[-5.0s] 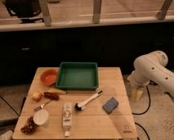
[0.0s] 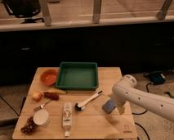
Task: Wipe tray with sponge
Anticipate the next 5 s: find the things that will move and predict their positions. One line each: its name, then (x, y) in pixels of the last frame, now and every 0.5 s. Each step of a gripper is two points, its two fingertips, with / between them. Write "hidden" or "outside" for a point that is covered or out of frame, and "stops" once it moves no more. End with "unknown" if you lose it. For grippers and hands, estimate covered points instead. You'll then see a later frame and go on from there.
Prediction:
robot's right gripper: (121, 114)/(109, 97) (120, 114)/(108, 98) (119, 115)/(107, 99) (119, 116)/(106, 100) (118, 116)/(105, 101) (117, 117)/(104, 101) (116, 117)/(103, 102) (115, 118)/(102, 102) (115, 118)/(102, 103) stops

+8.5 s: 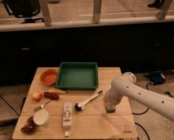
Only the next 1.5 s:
robot's right gripper: (115, 112)/(98, 101) (116, 112)/(99, 103) (117, 110)/(100, 103) (119, 108)/(102, 101)

